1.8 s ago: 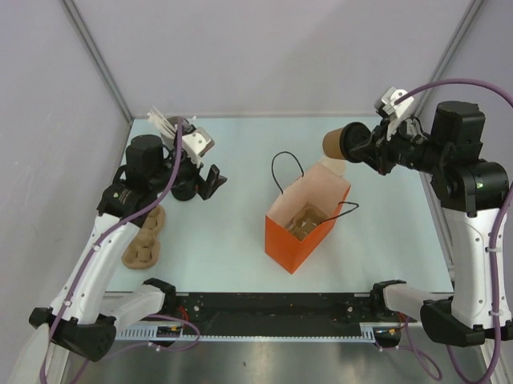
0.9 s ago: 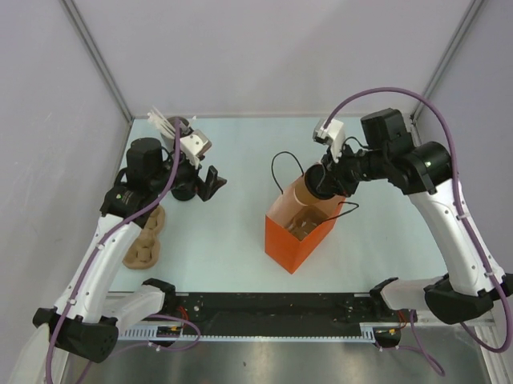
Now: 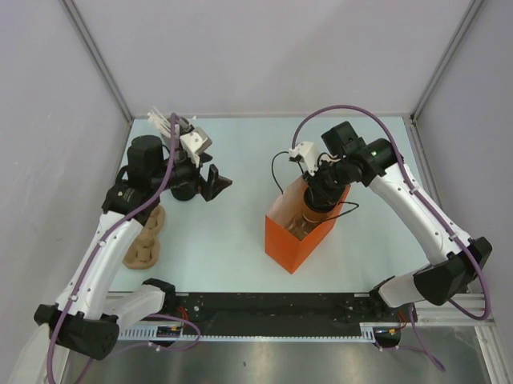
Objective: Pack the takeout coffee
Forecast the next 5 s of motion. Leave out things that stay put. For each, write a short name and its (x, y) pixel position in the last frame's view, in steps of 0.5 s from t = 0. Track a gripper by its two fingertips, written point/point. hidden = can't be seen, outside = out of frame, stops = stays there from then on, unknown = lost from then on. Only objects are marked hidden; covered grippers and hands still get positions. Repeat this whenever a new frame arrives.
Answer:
brown coffee cup with black lid: (318, 205) (318, 205) (318, 205) (318, 205) (319, 206) (320, 209) (322, 213) stops
robot's left gripper: (213, 158)/(231, 180) (250, 139)/(265, 160) (266, 137)/(278, 155) (265, 131)/(277, 152) (274, 143)/(283, 157) (276, 146)/(282, 155) (276, 146)/(278, 148) (270, 138)/(275, 143) (275, 142)/(280, 153) (283, 147)/(286, 158) (289, 150)/(291, 158)
robot's right gripper: (315, 203)/(315, 203) (315, 202)/(316, 201) (316, 202)/(316, 201) (316, 202)/(316, 202) (317, 203)/(317, 202) (318, 207)/(319, 207) (321, 215)/(321, 214) (324, 218)/(324, 218) stops

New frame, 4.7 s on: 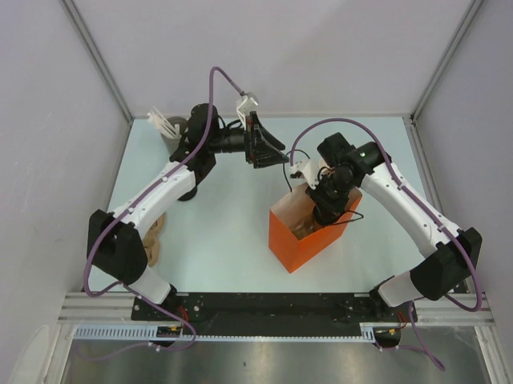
orange paper bag: (312, 219) (312, 218) (312, 218) (311, 217) (311, 216) (310, 214) (310, 214) (311, 216) (312, 217) (308, 214) (301, 206)
brown pulp cup carrier: (310, 227) (310, 227) (309, 227) hidden hidden hidden hidden hidden hidden hidden (300, 218)
robot's left gripper: (286, 148)/(289, 159) (290, 153)/(291, 155) (290, 151)/(290, 151) (284, 145)/(284, 145) (279, 146)/(279, 146) (274, 146)/(274, 146) (270, 142)/(270, 142) (276, 144)/(276, 144) (283, 144)/(283, 144) (283, 142)/(283, 142) (278, 141)/(278, 141)
robot's right gripper: (324, 218)/(324, 218) (324, 219)/(324, 219) (324, 219)/(324, 219) (326, 218)/(327, 217) (330, 217)/(330, 217) (329, 216)/(329, 216) (329, 219)/(329, 219) (331, 223)/(331, 223) (332, 227)/(332, 227) (327, 226)/(328, 226) (318, 224)/(318, 223)

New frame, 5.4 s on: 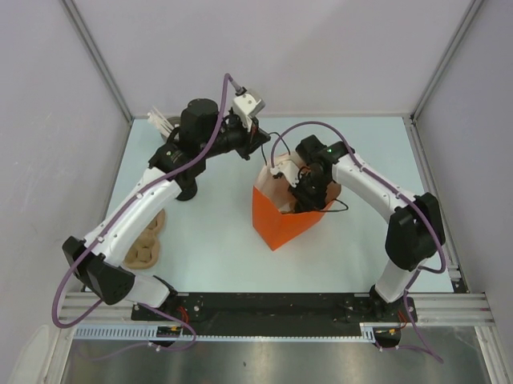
orange paper bag: (293, 198) (289, 195) (288, 194) (287, 184) (282, 183) (272, 180) (265, 178) stops
brown pulp cup carrier: (292, 210) (288, 207) (287, 205) (285, 192) (280, 190) (273, 188) (269, 186) stops
robot's left gripper: (270, 136)/(270, 136) (259, 132)/(259, 132) (258, 132)/(258, 132) (258, 127)/(258, 127) (256, 127)/(256, 127) (245, 127)/(246, 128) (229, 115)/(247, 130) (185, 99)/(214, 116) (149, 110)/(179, 119) stops
robot's right gripper: (307, 214)/(308, 213) (303, 210)/(303, 210) (302, 210)/(303, 209) (299, 201)/(305, 191) (294, 192)/(302, 178) (286, 157)/(295, 138) (305, 147)/(318, 123) (314, 177)/(327, 150) (328, 162)/(348, 137) (341, 151)/(366, 134) (345, 150)/(371, 134)

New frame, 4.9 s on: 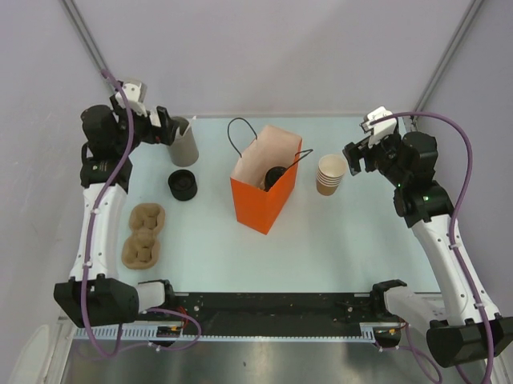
white wrapped straw: (166, 126) (166, 126) (166, 126) (166, 126) (166, 126) (166, 125) (169, 111) (181, 101) (206, 95) (235, 111) (246, 145)
robot's left gripper: (149, 113)/(178, 120) (158, 118)/(184, 123) (165, 118)/(187, 123) (173, 120)/(186, 124) (176, 122)/(182, 123) (179, 125)/(179, 125) (173, 104)/(173, 104) (162, 77)/(162, 77) (184, 76)/(184, 76) (220, 99)/(220, 99) (239, 136)/(239, 136)
robot's right gripper: (344, 150)/(370, 134) (344, 151)/(369, 136) (345, 152)/(369, 137) (346, 152)/(370, 137) (345, 153)/(369, 138) (344, 154)/(368, 139) (344, 154)/(368, 139) (344, 154)/(367, 140) stops

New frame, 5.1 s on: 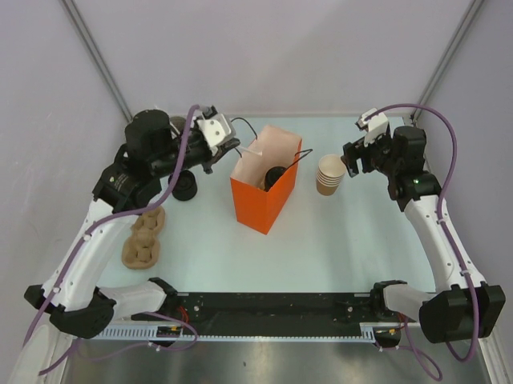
brown coffee cup with black lid: (276, 182) (276, 182) (276, 182) (276, 182) (276, 181) (277, 180) (277, 179) (277, 179) (273, 177) (267, 174) (278, 178)
brown pulp cup carrier: (269, 186) (269, 186) (269, 186) hidden hidden (269, 186) (269, 186) (269, 186) (266, 185) (260, 181) hidden
white wrapped straw: (246, 150) (250, 174) (259, 181) hidden hidden (261, 185) (261, 185) (261, 185) (257, 183) (248, 179) hidden
robot's left gripper: (240, 141)/(240, 141) (247, 164)/(247, 164) (257, 166)/(257, 166) (256, 163)/(264, 176) (224, 121)/(247, 147) (201, 112)/(227, 135) (220, 114)/(241, 135) (232, 126)/(234, 129) (233, 129)/(233, 129) (229, 130)/(229, 130) (230, 145)/(230, 145)
robot's right gripper: (343, 157)/(365, 143) (342, 158)/(364, 145) (341, 159)/(363, 146) (341, 159)/(363, 146) (336, 162)/(357, 147) (310, 168)/(326, 143) (298, 159)/(311, 140) (303, 144)/(306, 140) (303, 139)/(303, 139) (301, 132)/(301, 132) (299, 125)/(299, 125)

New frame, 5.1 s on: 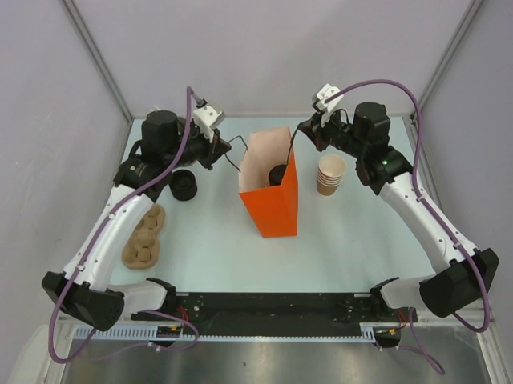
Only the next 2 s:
robot's left gripper: (231, 146)/(231, 146) (233, 145)/(233, 145) (223, 136)/(241, 153) (196, 125)/(223, 148) (134, 123)/(173, 133)
robot's right gripper: (299, 125)/(299, 125) (301, 131)/(302, 129) (299, 142)/(319, 118) (331, 146)/(359, 119) (385, 138)/(430, 124)

